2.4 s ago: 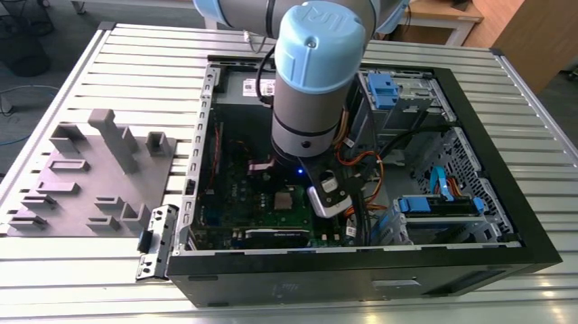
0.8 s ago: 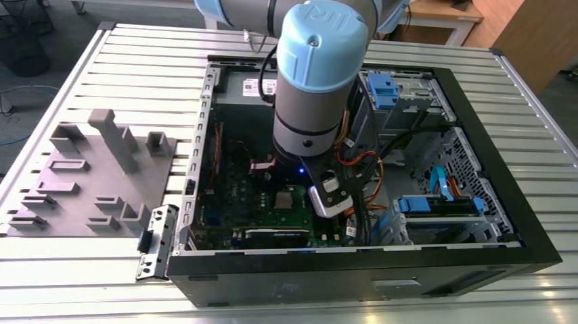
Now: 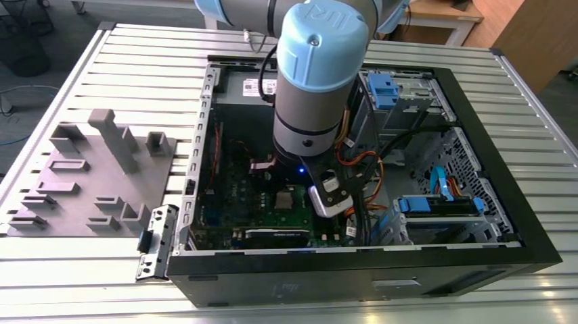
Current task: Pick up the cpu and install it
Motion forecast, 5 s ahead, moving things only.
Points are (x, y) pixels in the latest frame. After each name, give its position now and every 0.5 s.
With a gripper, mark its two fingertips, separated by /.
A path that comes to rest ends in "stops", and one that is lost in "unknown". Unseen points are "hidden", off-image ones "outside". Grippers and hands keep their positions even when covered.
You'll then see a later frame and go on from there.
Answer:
gripper: (310, 205)/(280, 204) (310, 202)/(280, 202) (311, 201)/(280, 200) (311, 200)/(280, 199) (310, 200)/(281, 199) (305, 200)/(286, 200) (299, 200)/(292, 200) (296, 200)/(295, 200) (292, 200)/(292, 200) stops

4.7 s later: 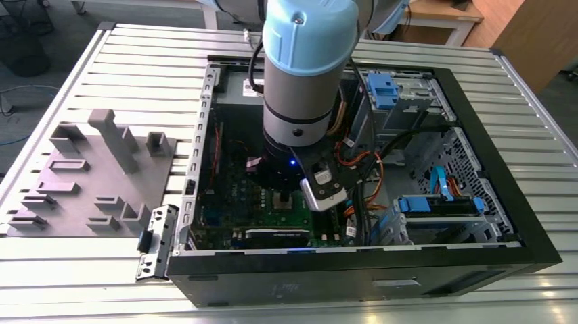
gripper: (289, 201)/(289, 201) (289, 201)/(288, 201) (289, 200)/(289, 200) (289, 200)/(289, 200) (289, 200)/(289, 200) (289, 198)/(289, 198) (289, 195)/(289, 195) (290, 195)/(290, 195) (296, 195)/(295, 195) (300, 194)/(300, 194) (300, 194)/(300, 194)

